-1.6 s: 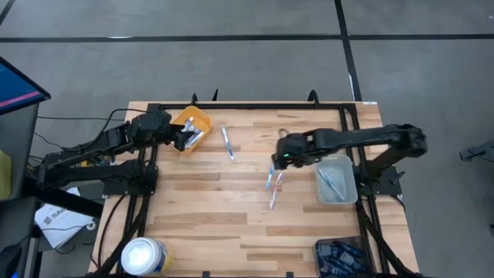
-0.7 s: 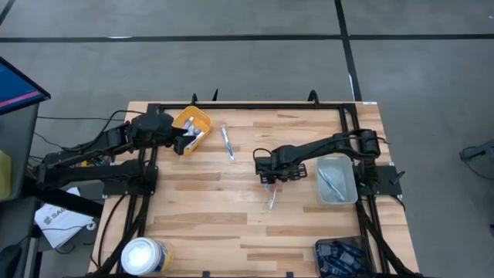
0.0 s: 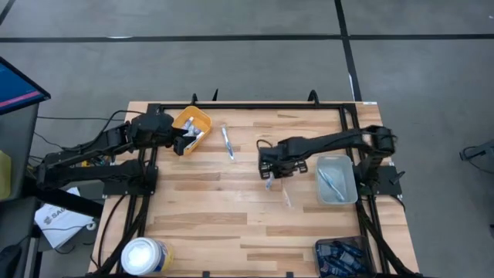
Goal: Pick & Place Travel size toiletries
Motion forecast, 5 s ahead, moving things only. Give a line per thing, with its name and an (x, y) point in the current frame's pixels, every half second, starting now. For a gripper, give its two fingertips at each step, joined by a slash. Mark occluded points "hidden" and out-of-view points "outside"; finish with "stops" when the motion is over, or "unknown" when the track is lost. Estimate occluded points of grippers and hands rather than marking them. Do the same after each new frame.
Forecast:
wrapped pink toothbrush: (284, 191) (311, 184) (338, 177) (336, 179) stops
wrapped light blue toothbrush: (271, 172) (271, 172) (271, 172) (271, 172) (271, 172) (271, 172) (270, 171) (278, 163) (302, 172) (327, 180) (329, 183)
robot's right gripper: (279, 178)/(280, 178) (313, 156)/(314, 156) (331, 159)/(332, 159) (328, 166)/(333, 163) (285, 161)/(299, 159) (270, 164)/(282, 161) (269, 166)/(276, 165) (272, 155)/(273, 155) (319, 148)/(319, 148) (321, 168)/(322, 168) (325, 173)/(329, 171)

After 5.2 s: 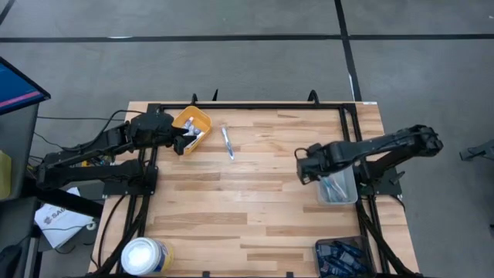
wrapped blue and white toothbrush: (228, 143) (228, 143) (228, 143) (228, 143) (229, 144) (231, 157) (233, 167) (233, 156) (234, 151) (236, 150) (239, 151)
robot's left gripper: (188, 131)/(196, 136) (197, 132)/(203, 140) (219, 141)/(226, 149) (228, 135)/(237, 142) (227, 142)/(237, 147) (229, 158)/(235, 162) (230, 169)/(231, 170) (239, 158)/(239, 159) (235, 145)/(235, 146) (241, 151)/(241, 152) (243, 152)/(243, 153)
robot's right gripper: (314, 173)/(323, 169) (267, 156)/(277, 150) (269, 149)/(278, 142) (279, 158)/(288, 151) (280, 166)/(288, 158) (281, 170)/(289, 162) (281, 164)/(288, 157) (268, 151)/(275, 142) (245, 148)/(250, 134) (236, 142)/(241, 128) (238, 136)/(239, 133)

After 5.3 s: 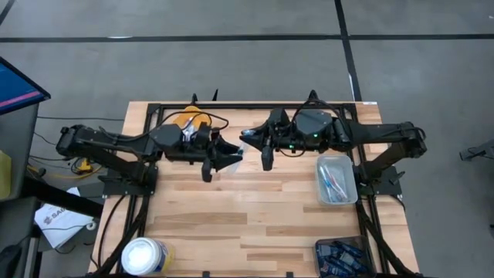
wrapped blue and white toothbrush: (240, 151) (303, 144) (325, 169) (331, 182) stops
robot's left gripper: (243, 152)/(242, 159) (233, 151)/(231, 163) (231, 151)/(229, 162) (231, 151)/(229, 162) (210, 138)/(208, 149) (146, 122)/(146, 123) (142, 130)/(142, 130) (168, 147)/(168, 147) (182, 151)/(182, 152) (181, 157)/(181, 157) (185, 167)/(185, 167)
robot's right gripper: (240, 134)/(241, 131) (290, 129)/(292, 128) (323, 156)/(326, 155) (328, 166)/(333, 163) (320, 163)/(333, 156) (323, 135)/(324, 135) (332, 142)/(332, 142) (331, 158)/(331, 158) (322, 174)/(322, 174) (320, 170)/(320, 170) (322, 175)/(322, 175)

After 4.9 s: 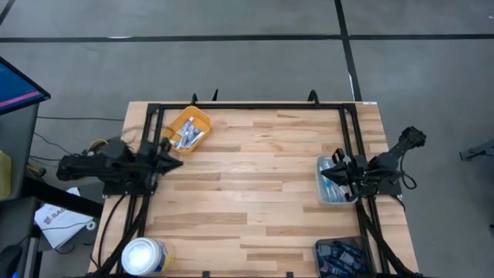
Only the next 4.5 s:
robot's left gripper: (182, 162)/(182, 162) (189, 172)/(189, 173) stops
robot's right gripper: (321, 172)/(321, 172) (319, 171)/(319, 171) (311, 167)/(311, 167) stops

